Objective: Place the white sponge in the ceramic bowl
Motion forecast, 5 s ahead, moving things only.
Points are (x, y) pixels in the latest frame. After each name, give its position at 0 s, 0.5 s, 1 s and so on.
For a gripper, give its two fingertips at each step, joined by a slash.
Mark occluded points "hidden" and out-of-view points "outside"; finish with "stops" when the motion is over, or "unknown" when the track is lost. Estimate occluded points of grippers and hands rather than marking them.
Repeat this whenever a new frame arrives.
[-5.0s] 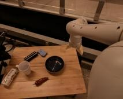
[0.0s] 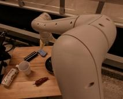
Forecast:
robot's right gripper: (43, 49)/(55, 42) (43, 50)/(54, 42) (42, 50)/(53, 42) (40, 50)/(50, 42) (39, 50)/(48, 42) (38, 51)/(47, 42) (37, 52)/(45, 43) (36, 52)/(43, 42) (37, 51)/(45, 43) (41, 52)/(48, 44) (38, 52)/(45, 44)

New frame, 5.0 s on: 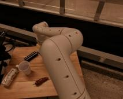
robot's right gripper: (38, 52)/(45, 44) (44, 52)/(51, 46) (45, 53)/(51, 47) (40, 52)/(47, 45) (41, 52)/(47, 46) (41, 53)/(47, 46) (40, 53)/(46, 47) (40, 54)/(46, 47) (41, 53)/(44, 49) (41, 52)/(43, 50) (40, 51)/(42, 49)

